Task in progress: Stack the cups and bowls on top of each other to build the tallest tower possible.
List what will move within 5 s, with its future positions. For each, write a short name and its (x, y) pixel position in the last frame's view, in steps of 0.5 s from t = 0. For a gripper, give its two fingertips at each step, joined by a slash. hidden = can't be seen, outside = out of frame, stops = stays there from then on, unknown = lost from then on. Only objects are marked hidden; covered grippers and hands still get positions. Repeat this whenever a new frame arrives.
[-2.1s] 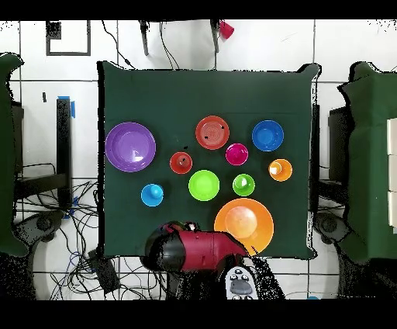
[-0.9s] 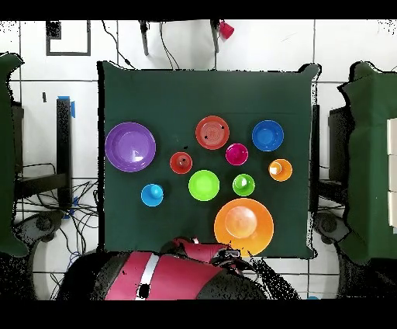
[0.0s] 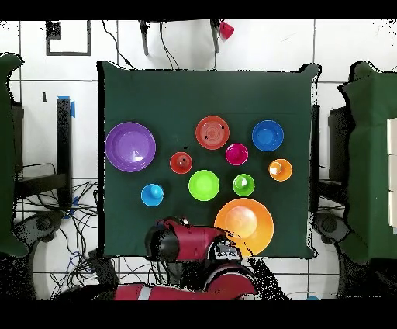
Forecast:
light blue cup: (152, 195) (152, 195) (152, 195) (152, 195) (152, 195) (152, 191) (151, 186) (149, 184) (148, 182) hidden hidden
gripper: (171, 221)/(182, 219) (164, 206)/(176, 205) (160, 194)/(172, 193) (156, 191)/(168, 190) (157, 191)/(168, 190) (160, 187)/(171, 187) (161, 181)/(161, 181) (160, 180)/(160, 180) (161, 176)/(161, 176) (163, 173)/(163, 173) (161, 159)/(161, 159)

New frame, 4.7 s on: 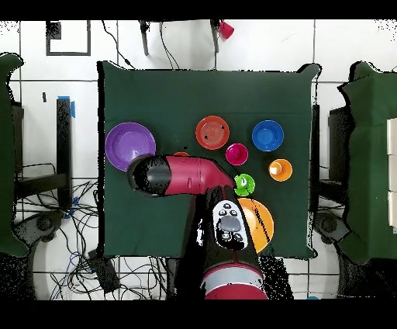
light blue cup: hidden hidden hidden hidden (140, 85) (144, 84) (155, 84) (166, 83) (174, 79) stops
gripper: (163, 167)/(163, 167) (158, 150)/(158, 150) (155, 127)/(155, 127) (154, 103)/(154, 103) (155, 85)/(155, 85) (156, 84)/(156, 84) (166, 86)/(166, 86) (177, 86)/(177, 86) (183, 80)/(183, 80) stops

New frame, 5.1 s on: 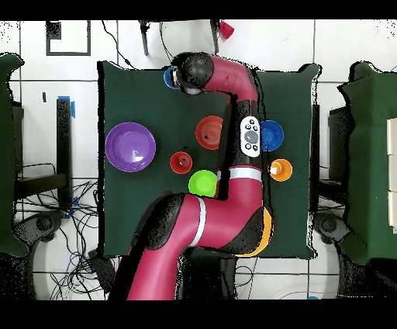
light blue cup: (176, 78) (171, 87) (173, 99) (187, 100) (198, 98) (201, 95) (204, 98) stops
gripper: (184, 78)/(184, 78) (179, 88)/(179, 88) (183, 100)/(183, 100) (197, 103)/(197, 103) (207, 99)/(207, 99) (209, 96)/(209, 96) (204, 98)/(215, 97) (208, 100)/(219, 98) (207, 102)/(218, 101) (204, 106)/(216, 104) (203, 107)/(215, 105)

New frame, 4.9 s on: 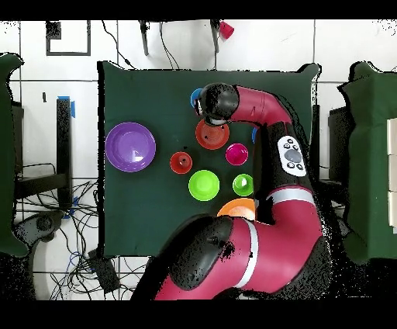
light blue cup: (202, 99) (202, 100) (198, 111) (190, 107) (193, 99) stops
red bowl: (212, 132) (212, 132) (212, 132) hidden (212, 132) (212, 132) (212, 132) (212, 132) (212, 132) (211, 134) (205, 141)
gripper: (203, 107)/(215, 105) (203, 107)/(214, 105) (199, 118)/(210, 116) (199, 133)/(211, 131) (202, 141)/(213, 139) (201, 139)/(213, 137) (201, 139)/(213, 137) (199, 140)/(211, 138) (196, 140)/(207, 138) (191, 144)/(202, 142) (188, 149)/(199, 147)

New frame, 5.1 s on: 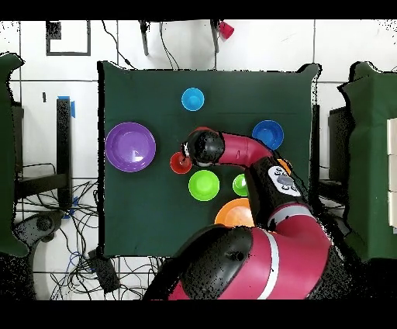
red bowl: (203, 143) hidden hidden (213, 144) stops
gripper: (188, 149)/(199, 147) (188, 144)/(198, 142) (188, 139)/(198, 137) (189, 139)/(200, 137) (192, 135)/(203, 132) (194, 131)/(206, 128) (196, 125)/(207, 121) (201, 125)/(211, 120) (204, 127)/(215, 123) (213, 127)/(225, 123) (219, 125)/(231, 122)

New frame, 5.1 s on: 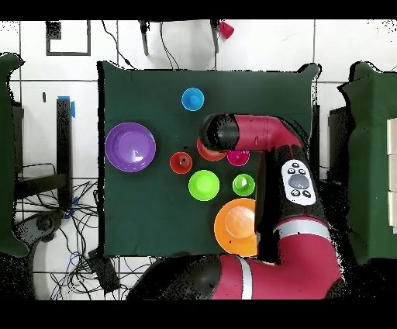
red bowl: (213, 144) (213, 144) (213, 144) (215, 139) (214, 136) (211, 133) (208, 130) (203, 127) (199, 130) (197, 127) (194, 129)
gripper: (220, 126)/(231, 122) (220, 129)/(232, 126) (220, 131)/(231, 128) (219, 131)/(230, 129) (219, 129)/(227, 127) (221, 125)/(223, 125) (221, 122)/(222, 122) (217, 121)/(217, 121) (214, 124)/(214, 124) (214, 120)/(214, 120) (208, 124)/(208, 124)

